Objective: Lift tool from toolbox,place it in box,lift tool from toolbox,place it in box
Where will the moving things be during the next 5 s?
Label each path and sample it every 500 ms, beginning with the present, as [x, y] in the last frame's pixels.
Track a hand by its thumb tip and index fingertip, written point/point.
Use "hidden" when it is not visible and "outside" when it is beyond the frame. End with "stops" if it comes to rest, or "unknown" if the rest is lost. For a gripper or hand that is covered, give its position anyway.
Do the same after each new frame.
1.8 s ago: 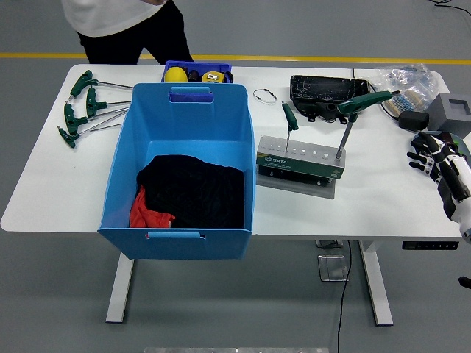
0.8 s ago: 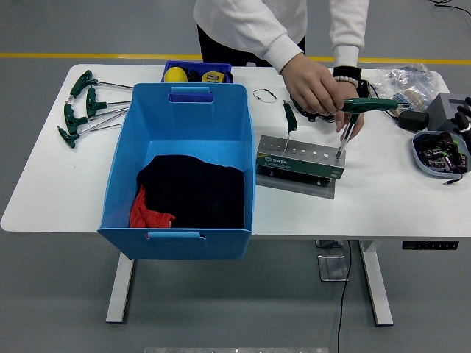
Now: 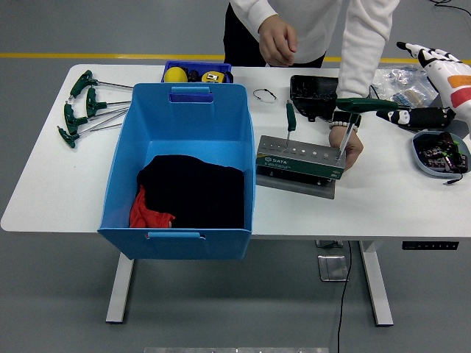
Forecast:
large green T-handle hex key: [356, 126] [356, 126] [356, 126] [356, 126] [356, 126] [356, 126] [357, 126] [361, 118] [369, 100] [369, 58] [312, 37]
gloved robot hand: [377, 113]/[397, 44] [343, 126]/[348, 82] [339, 130]/[349, 96] [338, 135]/[358, 99] [335, 129]/[359, 99] [334, 125]/[361, 99] [333, 122]/[362, 99] [338, 112]/[368, 90] [350, 92]/[380, 67] [355, 40]/[385, 24] [298, 11]/[325, 1]
human hand on the left: [295, 50]/[291, 63] [210, 55]/[204, 54] [218, 63]/[210, 65] stops
human hand on the right: [333, 149]/[344, 170] [333, 149]/[344, 170] [333, 149]/[344, 170] [333, 149]/[344, 170] [333, 149]/[344, 170] [333, 149]/[344, 170] [333, 149]/[344, 171] [333, 148]/[345, 172] [335, 147]/[348, 172] [315, 140]/[325, 160] [278, 135]/[288, 143]

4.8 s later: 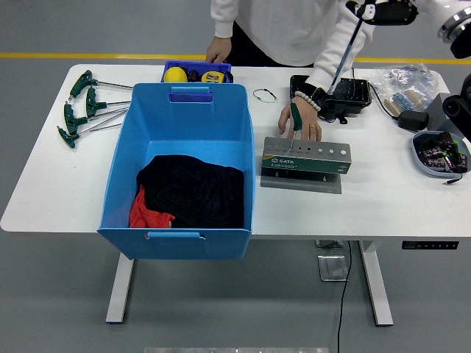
large green T-handle hex key: [357, 31] [244, 46] [203, 145] [199, 160] [180, 152] [181, 167] stops
small green T-handle hex key: [295, 130] [299, 132] [299, 132] [299, 132] [299, 132] [299, 132] [299, 132] [297, 136] [297, 136] [297, 137] [301, 139]
green and grey metal tool rack: [305, 165] [305, 165] [305, 165] [305, 165] [305, 165] [305, 165] [305, 165] [304, 170] [304, 171] [304, 171] [310, 174]
gloved robot hand: [347, 4]/[375, 0] [224, 22]/[249, 4] [182, 139]/[194, 103] [191, 159]/[188, 124] [185, 156]/[159, 104] [197, 152]/[177, 98] [239, 153]/[238, 124] [260, 160]/[261, 134] [282, 163]/[284, 138] [290, 166]/[296, 143] [294, 168]/[305, 145]
human hand on the right: [281, 133]/[289, 142] [274, 138]/[286, 144] [274, 138]/[286, 144] [274, 138]/[286, 144] [274, 138]/[286, 144] [274, 138]/[286, 144] [274, 138]/[286, 144] [274, 141]/[284, 148] [274, 143]/[283, 149] [274, 143]/[283, 149] [280, 146]/[288, 152]

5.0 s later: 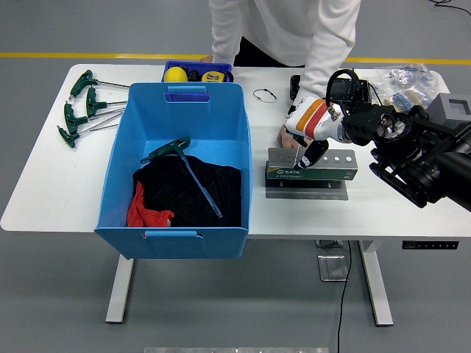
small green T-handle hex key: [301, 139] [307, 140] [305, 134] [302, 117] [277, 95] [211, 118] [202, 161] [211, 185] stops
green and grey metal tool rack: [310, 174] [316, 176] [315, 175] [314, 173] [308, 165] [302, 163] stops
gloved robot hand: [294, 168]/[305, 145] [297, 165]/[310, 142] [289, 152]/[305, 130] [280, 128]/[299, 106] [250, 107]/[273, 83] [188, 133]/[206, 105] [194, 170]/[174, 132] [225, 162]/[191, 109] [290, 132]/[279, 83] [407, 107]/[392, 77] [462, 106]/[440, 98]
human hand on the left: [216, 64]/[202, 64] [216, 64]/[202, 64] [216, 64]/[202, 64] [216, 64]/[202, 64] [214, 62]/[202, 62] [202, 51]/[198, 54] outside outside outside outside outside
human hand on the right: [280, 146]/[288, 152] [286, 148]/[296, 154] [286, 146]/[295, 153] [286, 141]/[295, 149] [282, 132]/[289, 141] [271, 108]/[278, 120] [214, 37]/[219, 40] [164, 31]/[169, 36] outside outside outside

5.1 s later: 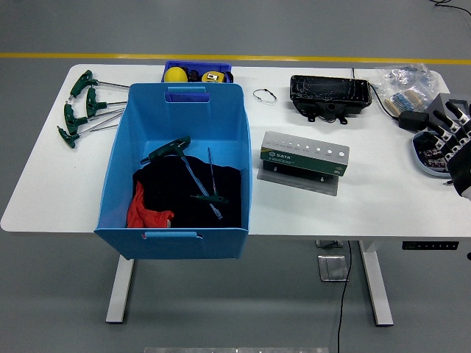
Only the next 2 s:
gloved robot hand: [470, 107]/[447, 104] [470, 114]/[452, 107] [469, 109]/[441, 110] stops

